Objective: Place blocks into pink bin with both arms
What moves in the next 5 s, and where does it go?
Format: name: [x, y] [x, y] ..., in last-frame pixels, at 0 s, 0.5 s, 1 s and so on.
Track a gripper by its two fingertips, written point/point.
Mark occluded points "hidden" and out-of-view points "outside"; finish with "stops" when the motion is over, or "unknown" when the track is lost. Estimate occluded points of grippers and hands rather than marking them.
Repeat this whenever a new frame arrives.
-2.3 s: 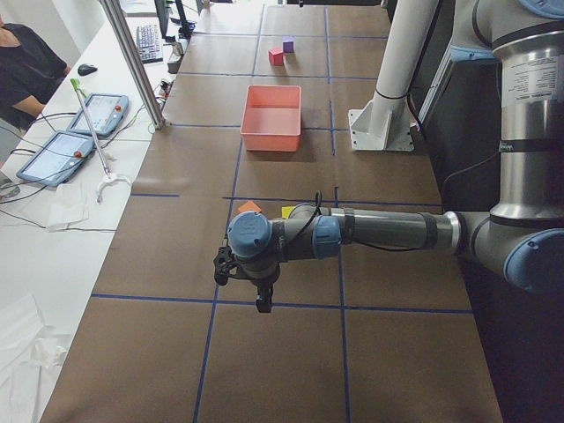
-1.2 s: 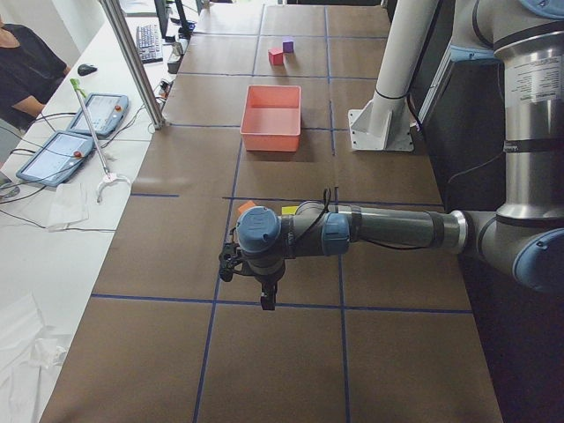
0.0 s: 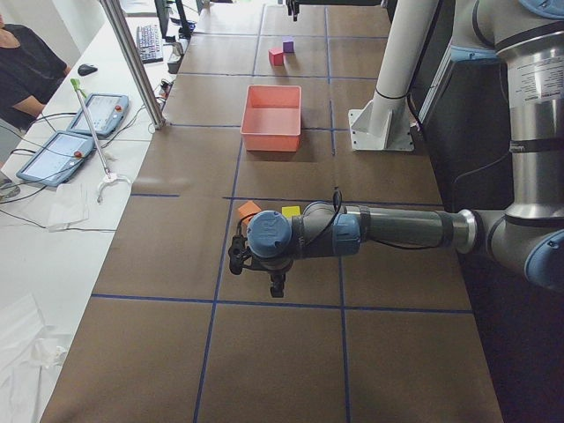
purple block: [288, 44] [288, 44] [288, 44] [288, 45] [288, 46] [287, 51] [286, 58] [284, 71] [278, 95] [272, 118] [272, 118]
robot's left gripper: [280, 287]/[282, 255] [280, 286]/[282, 254] [280, 286]/[282, 254] [280, 285]/[282, 253] [279, 285]/[282, 252] [279, 285]/[282, 252] [277, 284]/[282, 252] [275, 279]/[284, 248] [277, 275]/[286, 245] [281, 255]/[282, 228] [282, 226]/[276, 204]
robot's right gripper: [297, 23]/[292, 18] [289, 36]/[286, 29] [288, 44]/[285, 36] [289, 46]/[287, 38] [292, 50]/[289, 42] [290, 50]/[288, 45] [287, 53]/[285, 49] [288, 75]/[287, 73] [279, 97]/[280, 94] [281, 104]/[283, 99] [280, 89]/[282, 85]

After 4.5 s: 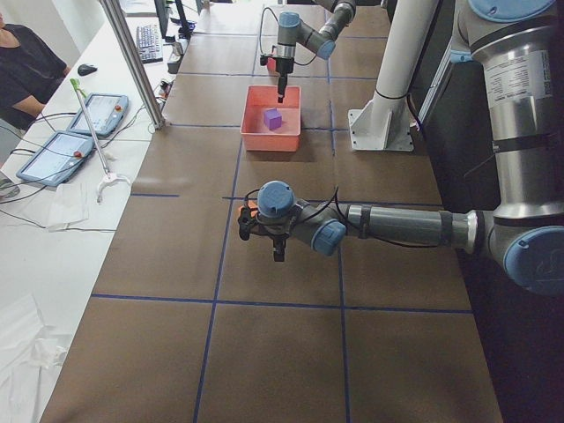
yellow block: hidden hidden hidden [292, 216] [293, 216] [292, 209] [289, 199] [286, 189] [281, 169] [276, 149] [272, 136]
robot's left gripper: [281, 255]/[282, 228] [282, 226]/[276, 204] [286, 221]/[279, 200] [285, 222]/[280, 201] [286, 223]/[281, 202] [293, 225]/[288, 205] [294, 227]/[290, 209] [287, 195]/[285, 183] [277, 125]/[274, 113] [282, 113]/[277, 97] [281, 115]/[275, 95]
robot's right gripper: [281, 104]/[283, 99] [280, 89]/[282, 85] [280, 81]/[282, 77] [280, 81]/[282, 77] [280, 81]/[282, 77] [280, 81]/[282, 78] [281, 80]/[283, 77] [277, 69]/[280, 65] [272, 55]/[272, 48] [269, 54]/[270, 45] [272, 59]/[276, 51]

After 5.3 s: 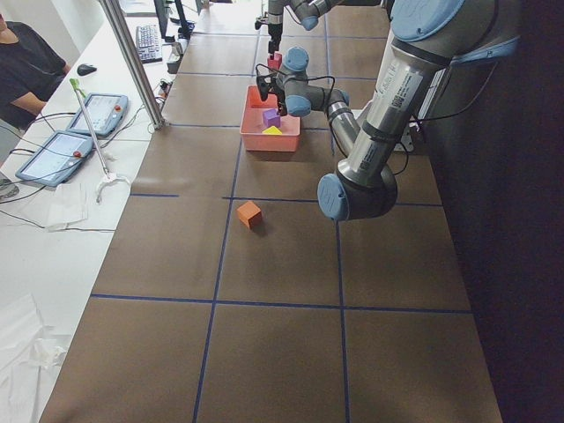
red block: [274, 61] [274, 61] [274, 61] [274, 61] [273, 60] [271, 61] [267, 65] [271, 85] [276, 105] stops
robot's left gripper: [279, 114]/[274, 95] [279, 113]/[274, 94] [279, 113]/[273, 93] [278, 112]/[273, 92] [276, 129]/[272, 108] [269, 171]/[266, 151] [263, 193]/[257, 174] [257, 207]/[248, 188] [257, 209]/[244, 192] [257, 215]/[243, 198] [258, 221]/[244, 205]
robot's right gripper: [275, 61]/[279, 53] [274, 62]/[279, 55] [272, 63]/[278, 56] [273, 65]/[279, 57] [276, 68]/[280, 61] [272, 62]/[274, 58] [270, 70]/[272, 68] [280, 90]/[282, 85] stops

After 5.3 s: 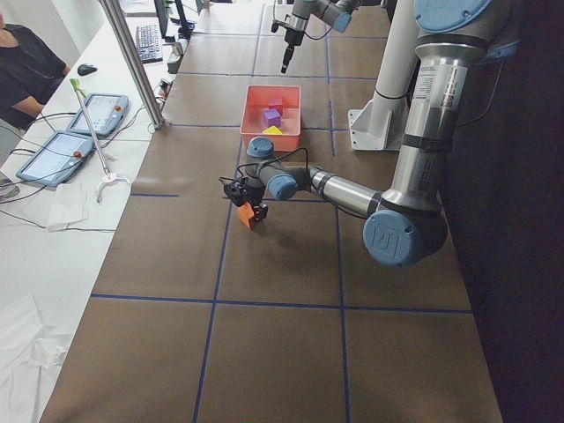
orange block: [249, 214] [248, 164] [252, 130] [264, 128] [277, 126] [281, 125] stops
robot's left gripper: [257, 222]/[244, 208] [252, 188]/[244, 178] [260, 115]/[252, 103] [285, 107]/[275, 88] [286, 113]/[276, 94] [286, 162]/[280, 142] [272, 220]/[274, 198] [257, 293]/[267, 265] [266, 297]/[271, 265] [274, 283]/[279, 251] [281, 288]/[285, 256]
robot's right gripper: [284, 75]/[286, 69] [279, 51]/[282, 47] [278, 43]/[281, 38] [278, 43]/[280, 38] [278, 42]/[280, 37] [278, 30]/[278, 23] [277, 17]/[276, 11] [279, 9]/[280, 4] [285, 9]/[286, 4] [290, 6]/[290, 1] [291, 4]/outside

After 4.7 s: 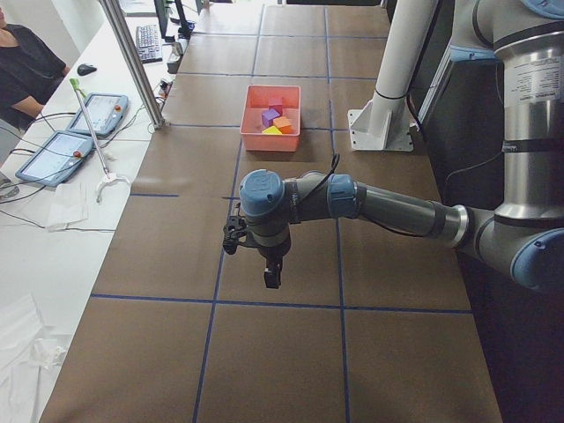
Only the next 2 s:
robot's left gripper: [277, 283]/[282, 251] [283, 292]/[285, 260] [281, 306]/[283, 273] [278, 308]/[281, 275] [273, 305]/[278, 273]

